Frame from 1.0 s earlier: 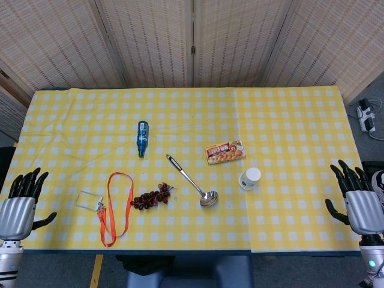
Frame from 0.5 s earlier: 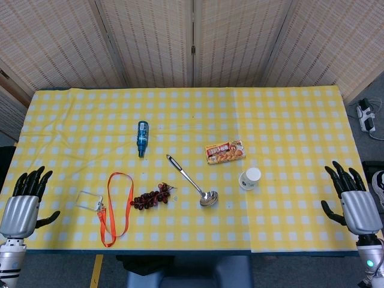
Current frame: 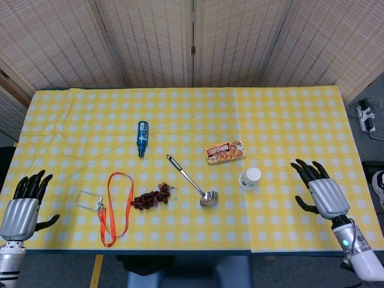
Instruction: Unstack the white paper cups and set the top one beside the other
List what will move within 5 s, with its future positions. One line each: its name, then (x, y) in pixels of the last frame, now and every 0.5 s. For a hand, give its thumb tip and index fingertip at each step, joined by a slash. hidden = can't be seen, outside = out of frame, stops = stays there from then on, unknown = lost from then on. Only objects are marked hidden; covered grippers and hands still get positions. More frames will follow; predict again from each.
white paper cup: (250, 179) (250, 179) (250, 179) (250, 179) (250, 179) (249, 177) (253, 174) (254, 173) (246, 172) (233, 176) (230, 180)
right robot hand: (296, 197)/(292, 164) (269, 188)/(258, 161) (260, 186)/(248, 164) (258, 184)/(248, 165) (256, 182)/(247, 166) (255, 181)/(247, 166) (259, 179)/(252, 163) (262, 178)/(253, 162) (254, 177)/(246, 161) (240, 180)/(230, 166) (237, 184)/(227, 170)

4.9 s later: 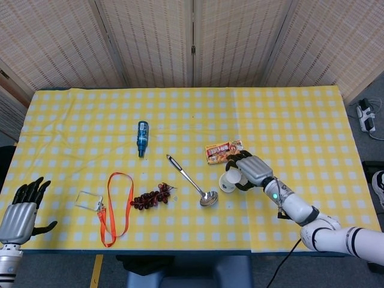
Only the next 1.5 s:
right robot hand: (236, 184)/(227, 170) (237, 183)/(228, 169) (238, 182)/(226, 163) (251, 177)/(239, 150)

